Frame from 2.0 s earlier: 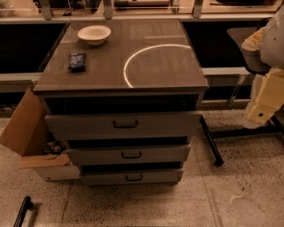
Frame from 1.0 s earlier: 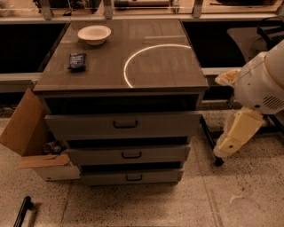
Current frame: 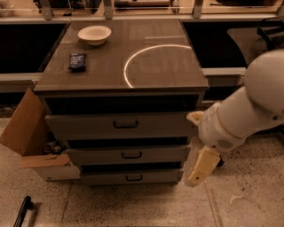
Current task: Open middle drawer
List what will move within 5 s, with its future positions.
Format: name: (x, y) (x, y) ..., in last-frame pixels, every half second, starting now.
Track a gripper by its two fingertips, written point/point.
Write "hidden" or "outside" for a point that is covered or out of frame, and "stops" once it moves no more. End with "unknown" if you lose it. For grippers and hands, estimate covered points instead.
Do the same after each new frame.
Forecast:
robot gripper with yellow fingers: (187, 117)/(189, 184) (174, 134)/(178, 196) (168, 144)/(173, 203) (165, 149)/(169, 205) (159, 155)/(165, 204) (159, 153)/(164, 202) (159, 149)/(163, 196) (159, 145)/(162, 190) (158, 142)/(161, 184) (157, 140)/(160, 180) (156, 142)/(157, 176)

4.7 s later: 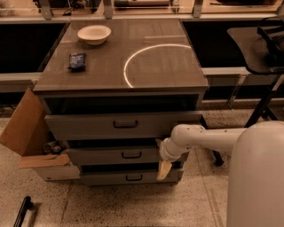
gray drawer with black handle: (129, 153) (129, 154) (128, 160) (128, 167) stops
robot gripper with yellow fingers: (156, 140)/(159, 179) (156, 143)/(156, 174) (157, 156)/(156, 174) (159, 168)/(159, 176) (160, 171)/(161, 178) (160, 173)/(161, 180) (158, 173)/(160, 180) (156, 161)/(161, 191) (155, 154)/(165, 197) (154, 161)/(162, 198) (152, 173)/(157, 196)

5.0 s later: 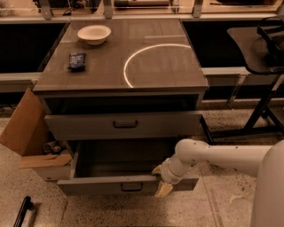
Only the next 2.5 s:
gray drawer with black handle: (128, 168) (128, 171) (128, 174) (128, 176) stops
robot gripper with yellow fingers: (152, 173)/(157, 196) (153, 178)/(157, 198) (154, 184)/(157, 199) (154, 187)/(157, 200) (155, 188)/(157, 203) (163, 172)/(171, 212)

